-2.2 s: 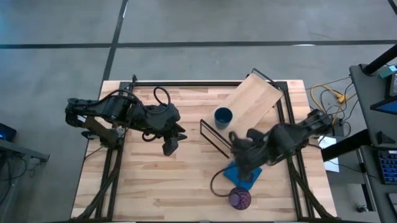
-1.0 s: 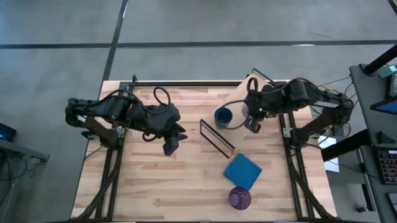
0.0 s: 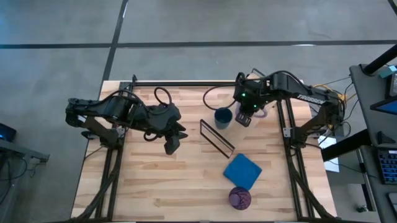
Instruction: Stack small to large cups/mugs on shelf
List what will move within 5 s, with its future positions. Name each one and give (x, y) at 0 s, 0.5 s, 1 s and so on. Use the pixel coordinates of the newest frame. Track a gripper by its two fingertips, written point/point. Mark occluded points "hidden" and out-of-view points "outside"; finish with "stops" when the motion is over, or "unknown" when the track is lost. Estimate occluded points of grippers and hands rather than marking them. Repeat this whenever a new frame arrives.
robot's right gripper: (240, 111)/(240, 110) (236, 110)/(236, 109) (235, 111)/(235, 110) (234, 114)/(235, 113) (233, 114)/(235, 112) (234, 115)/(236, 112) (235, 114)/(237, 111) (239, 119)/(240, 116) (253, 164)/(254, 160) (245, 178)/(247, 174) (244, 188)/(246, 184)

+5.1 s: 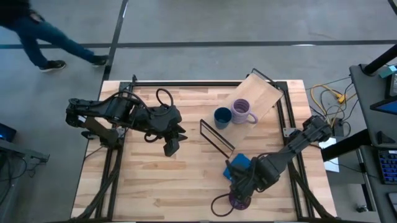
tall translucent purple cup: (239, 198) (239, 198) (239, 197) (243, 195) (249, 192) (255, 178) (262, 159) (264, 156) (255, 150) (257, 100) (271, 65)
robot's right gripper: (243, 188)/(245, 184) (242, 189)/(244, 185) (243, 188)/(244, 185) (244, 188)/(244, 188) (255, 182)/(255, 182) (262, 171)/(262, 171) (273, 153)/(273, 153) (276, 149)/(276, 149) (270, 141)/(270, 141) (278, 94)/(278, 94) (292, 63)/(292, 63)

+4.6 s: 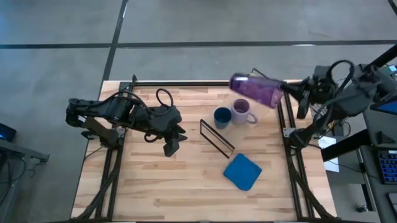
tall translucent purple cup: (257, 90) (274, 62) (282, 53) (278, 62) (267, 76) (265, 84) (267, 92) (269, 94) (269, 94) (268, 94) (263, 89)
robot's left gripper: (186, 132)/(187, 137) (186, 132)/(187, 137) (186, 131)/(188, 136) (186, 131)/(188, 136) (188, 133)/(190, 138) (188, 133)/(190, 138) (188, 133)/(190, 138) (189, 133)/(191, 138) (212, 98)/(215, 103) (236, 82)/(238, 85) (239, 70)/(241, 73)
robot's right gripper: (281, 86)/(281, 86) (294, 60)/(294, 60) (298, 55)/(298, 55) (296, 56)/(296, 56) (277, 73)/(277, 73) (276, 77)/(276, 77) (280, 84)/(280, 84) (281, 88)/(281, 88) (281, 88)/(281, 88) (279, 88)/(279, 88) (277, 81)/(277, 81)

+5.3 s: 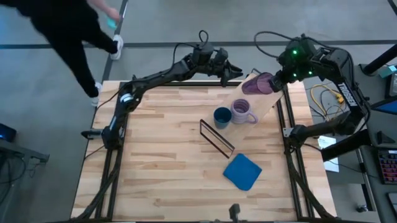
tall translucent purple cup: (259, 84) (257, 84) (258, 83) (258, 83) (259, 84) (259, 87) (259, 90) stops
robot's left gripper: (241, 71)/(242, 73) (241, 77)/(242, 79) (242, 79)/(243, 81) (244, 83)/(245, 85) (246, 83)/(247, 86) (246, 85)/(247, 87) (247, 89)/(248, 92) (245, 92)/(246, 94) (245, 90)/(246, 93) (243, 86)/(244, 89) (242, 82)/(243, 84)

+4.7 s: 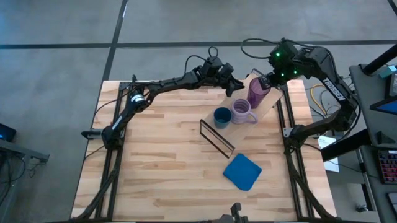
robot's left gripper: (243, 84)/(244, 87) (241, 76)/(242, 79) (229, 60)/(229, 60) (205, 72)/(205, 72) (207, 95)/(207, 95) (198, 114)/(198, 114) (182, 114)/(182, 114) (170, 120)/(170, 120) (156, 120)/(156, 120) (155, 123)/(155, 124) (155, 124)/(155, 124)
robot's right gripper: (267, 83)/(268, 82) (268, 78)/(271, 77) (277, 83)/(277, 83) (276, 84)/(276, 84) (259, 101)/(259, 101) (257, 114)/(257, 114) (257, 118)/(257, 118) (252, 122)/(252, 122) (251, 123)/(251, 123) stops

